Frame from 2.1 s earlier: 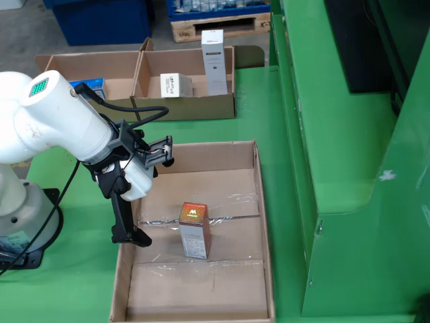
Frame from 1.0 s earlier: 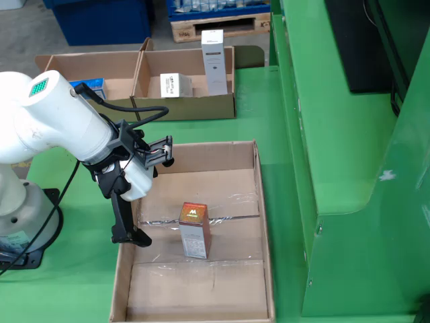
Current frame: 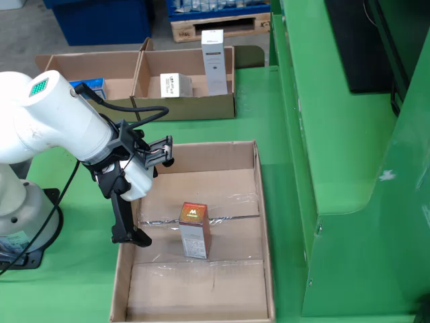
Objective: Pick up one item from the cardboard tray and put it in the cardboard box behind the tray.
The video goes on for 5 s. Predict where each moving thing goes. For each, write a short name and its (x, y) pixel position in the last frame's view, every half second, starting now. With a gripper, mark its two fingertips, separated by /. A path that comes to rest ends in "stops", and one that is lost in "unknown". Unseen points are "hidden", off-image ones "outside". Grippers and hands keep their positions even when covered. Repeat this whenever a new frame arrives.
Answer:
robot's right gripper: (154, 174)/(151, 235) (154, 174)/(151, 235) (154, 174)/(151, 235) (154, 174)/(151, 235) (154, 174)/(151, 235) (154, 174)/(151, 235) (154, 174)/(151, 235) (154, 174)/(151, 235) (148, 177)/(147, 237) (149, 179)/(151, 240) (155, 184)/(159, 244)

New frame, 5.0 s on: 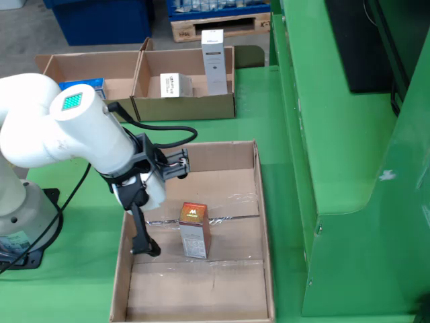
robot's right gripper: (155, 184)/(159, 244) (166, 183)/(171, 243) (174, 171)/(181, 232) (174, 172)/(181, 233) (174, 174)/(180, 234) (172, 180)/(178, 240) (175, 185)/(181, 245) (176, 192)/(182, 250) (176, 193)/(182, 251) (177, 196)/(183, 254) (186, 197)/(193, 253)

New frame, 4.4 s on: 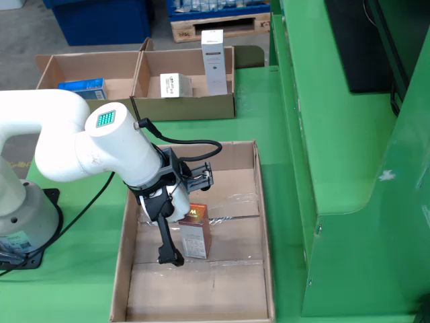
robot's right gripper: (178, 195)/(184, 253) (184, 196)/(191, 253) (193, 198)/(200, 254) (200, 191)/(208, 248) (200, 191)/(208, 248) (200, 191)/(208, 248) (200, 191)/(208, 248) (202, 194)/(209, 247) (206, 205)/(211, 242) (208, 213)/(211, 236) (208, 213)/(211, 236)

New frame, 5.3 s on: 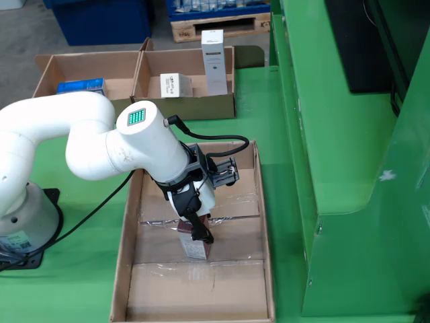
robot's right gripper: (208, 213)/(211, 236) (208, 213)/(211, 236) (208, 213)/(211, 236) (206, 206)/(211, 241) (202, 195)/(210, 247) (200, 191)/(208, 248) (200, 191)/(208, 248) (200, 191)/(208, 248) (199, 192)/(207, 249) (196, 195)/(203, 252) (196, 195)/(203, 252)

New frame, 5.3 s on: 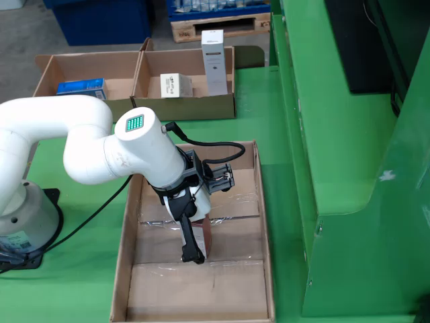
red and silver product box: (196, 231) (196, 231) (194, 233) (194, 234) (194, 235) (195, 235) (198, 238) (220, 237) (245, 208) (253, 193) (251, 194)
large shallow cardboard tray: (194, 235) (194, 235) (194, 235) (194, 235) (194, 235) (194, 235) (194, 238) (196, 246) stops
robot's right gripper: (197, 197)/(204, 251) (201, 208)/(206, 246) (203, 216)/(206, 239) (203, 216)/(206, 238) (203, 216)/(206, 238) (202, 218)/(205, 240) (197, 227)/(199, 250) (228, 217)/(231, 241) (252, 185)/(252, 209) (256, 168)/(252, 192) (256, 167)/(252, 190)

